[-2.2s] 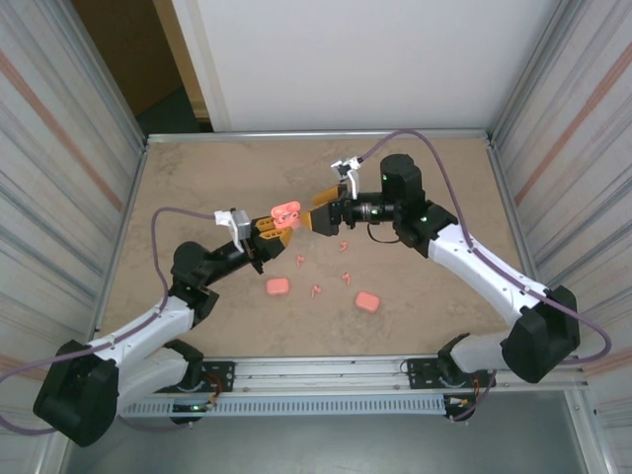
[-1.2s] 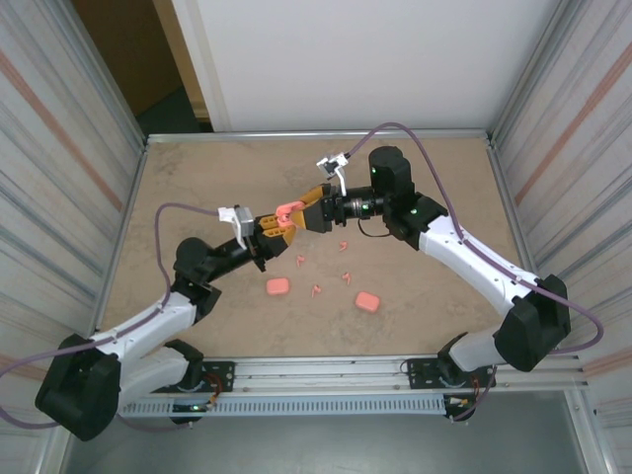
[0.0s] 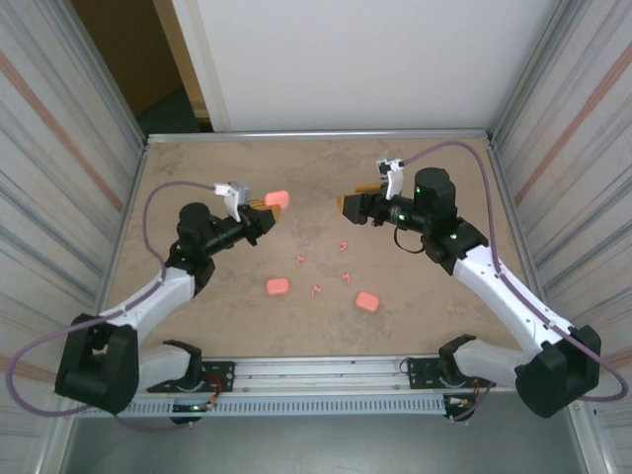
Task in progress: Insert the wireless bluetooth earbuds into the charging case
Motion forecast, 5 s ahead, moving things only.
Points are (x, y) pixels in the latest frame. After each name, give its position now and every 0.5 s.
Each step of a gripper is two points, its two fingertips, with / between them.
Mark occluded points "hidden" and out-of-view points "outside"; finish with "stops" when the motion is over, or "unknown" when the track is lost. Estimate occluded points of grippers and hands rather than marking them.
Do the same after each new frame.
pink charging case: (278, 199) (257, 196) (260, 202) (260, 213) (262, 214) stops
robot's left gripper: (275, 206)/(279, 209) (256, 200)/(258, 200) (259, 211)/(262, 209) (257, 218)/(260, 216) (254, 218)/(261, 215) (250, 212)/(258, 208) (238, 208)/(249, 206) (225, 217)/(241, 216) (210, 228)/(232, 224) stops
robot's right gripper: (340, 198)/(355, 191) (363, 200)/(387, 196) (371, 202)/(397, 199) (372, 204)/(398, 201) (374, 205)/(400, 202) (368, 211)/(394, 204) (316, 257)/(334, 227) (297, 276)/(302, 242) (283, 287)/(284, 257) (282, 296)/(281, 269) (283, 294)/(281, 274)

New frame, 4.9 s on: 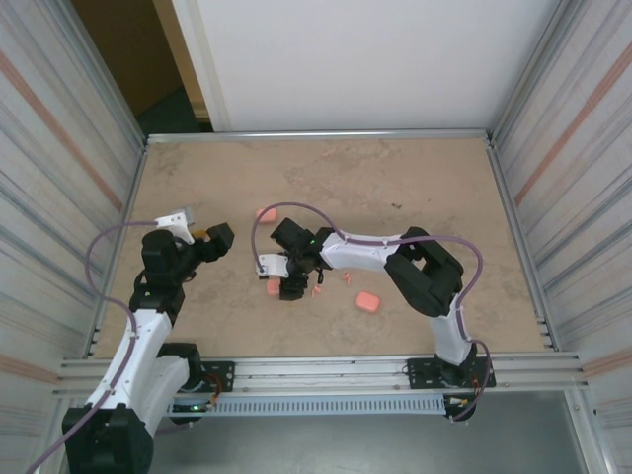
pink charging case: (278, 286) (275, 285) (292, 263) (308, 241) (321, 223) (323, 222) (324, 222) (324, 222) (319, 220) (308, 218) (299, 214)
robot's left gripper: (206, 231)/(229, 226) (207, 232)/(229, 226) (219, 233)/(239, 228) (266, 219)/(279, 224) (294, 222)/(304, 231) (312, 224)/(318, 231) (319, 227)/(322, 231) (320, 228)/(322, 231) (321, 228)/(322, 230) (307, 223)/(309, 226) (296, 218)/(298, 223)
robot's right gripper: (282, 293)/(281, 272) (281, 291)/(280, 278) (291, 272)/(292, 258) (316, 242)/(321, 228) (324, 233)/(330, 218) (324, 233)/(330, 218) (324, 235)/(330, 219) (325, 233)/(331, 218) (325, 235)/(333, 215) (331, 241)/(351, 209) (322, 229)/(339, 202)

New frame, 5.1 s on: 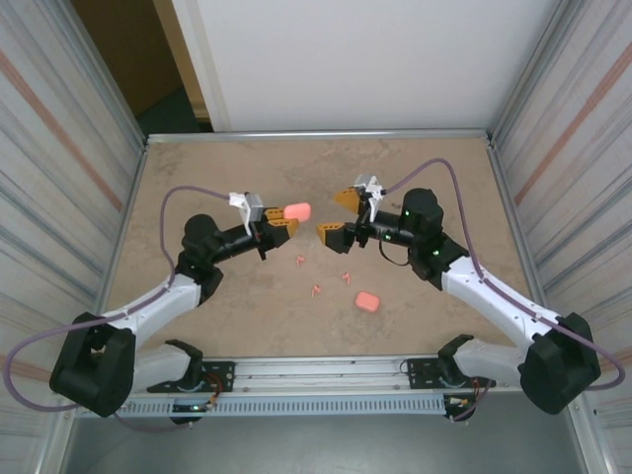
pink charging case: (297, 213) (293, 211) (293, 211) (293, 211) (292, 210) (291, 211) (285, 211) (276, 215) (266, 219) (262, 222) (262, 222)
robot's left gripper: (295, 217)/(297, 222) (290, 214)/(293, 221) (292, 216)/(294, 222) (291, 217)/(294, 223) (291, 216)/(293, 222) (291, 219)/(294, 225) (285, 219)/(289, 225) (269, 227)/(273, 232) (264, 229)/(268, 235) stops
robot's right gripper: (318, 226)/(334, 199) (305, 219)/(318, 197) (302, 215)/(314, 195) (303, 209)/(313, 194) (301, 201)/(311, 187) (300, 198)/(311, 185) (313, 198)/(325, 187) (320, 214)/(336, 206) (298, 245)/(315, 233) (294, 257)/(306, 247) (290, 257)/(301, 249)

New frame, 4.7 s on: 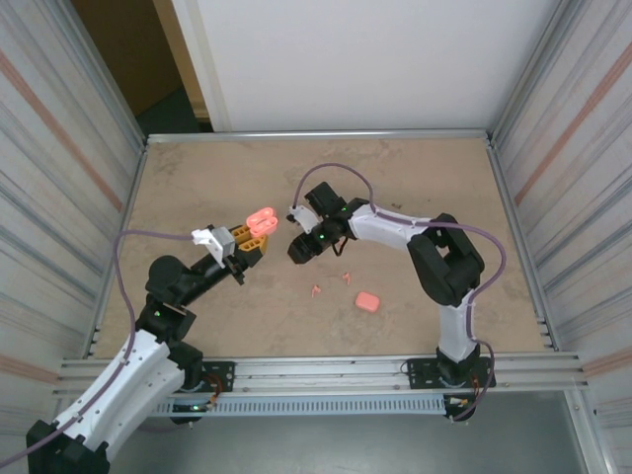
pink charging case: (262, 222) (262, 222) (264, 222) (264, 222) (264, 222) (264, 222) (267, 222) (273, 222) (280, 222) stops
pink earbud: hidden hidden hidden hidden hidden hidden hidden hidden (297, 226) (289, 222) (279, 224)
robot's left gripper: (261, 231)/(266, 237) (261, 231)/(266, 237) (263, 231)/(267, 237) (263, 231)/(267, 237) (263, 231)/(268, 237) (263, 231)/(268, 236) (265, 231)/(270, 236) (272, 230)/(277, 235) (279, 230)/(283, 235) stops
robot's right gripper: (292, 257)/(304, 247) (290, 258)/(300, 250) (292, 259)/(299, 252) (292, 259)/(299, 253) (294, 262)/(300, 256) (298, 261)/(301, 258) (304, 254)/(307, 251) (309, 232)/(313, 228) (302, 223)/(305, 218) (291, 216)/(294, 211) (282, 219)/(285, 214)

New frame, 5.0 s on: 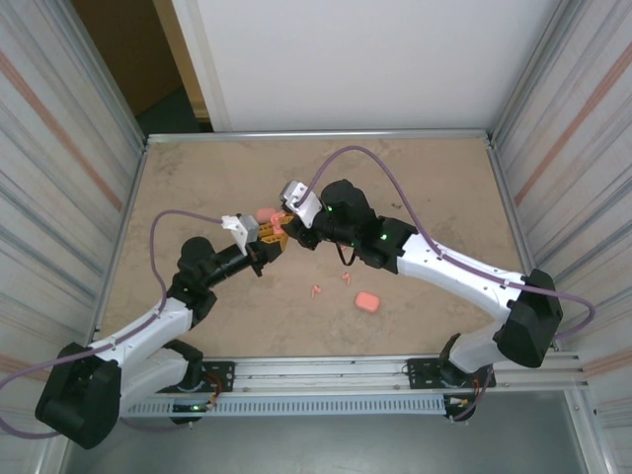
robot's right gripper: (282, 219)/(285, 214) (281, 221)/(285, 215) (279, 227)/(284, 218) (282, 223)/(295, 202) (329, 202)/(354, 188) (351, 213)/(376, 210) (344, 229)/(370, 226) (335, 241)/(358, 234) (336, 247)/(357, 240) (338, 247)/(358, 241) (343, 249)/(359, 243)

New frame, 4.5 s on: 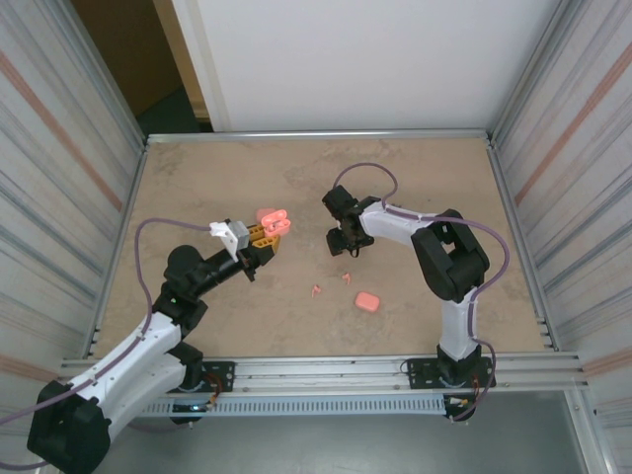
pink charging case: (275, 223) (276, 224) (277, 224) (278, 225) (277, 225) (276, 225) (276, 225) (279, 224) (284, 223) (292, 223) (298, 223)
pink earbud: (271, 227) (271, 228) (272, 228) (273, 229) (272, 229) (271, 229) (271, 229) (275, 228) (280, 227) (287, 227) (294, 226)
robot's left gripper: (274, 232)/(279, 237) (274, 232)/(279, 237) (275, 233)/(279, 238) (276, 233)/(280, 239) (276, 233)/(280, 239) (275, 234)/(280, 240) (274, 234)/(278, 239) (276, 232)/(280, 237) (282, 231)/(286, 235) (290, 233)/(294, 238) (298, 230)/(301, 235)
robot's right gripper: (338, 247)/(358, 241) (343, 249)/(359, 243) (342, 247)/(360, 241) (341, 239)/(358, 235) (338, 241)/(352, 237) (338, 242)/(349, 239) (340, 242)/(346, 240) (342, 232)/(349, 230) (338, 211)/(344, 209) (322, 206)/(329, 203) (311, 209)/(318, 205)

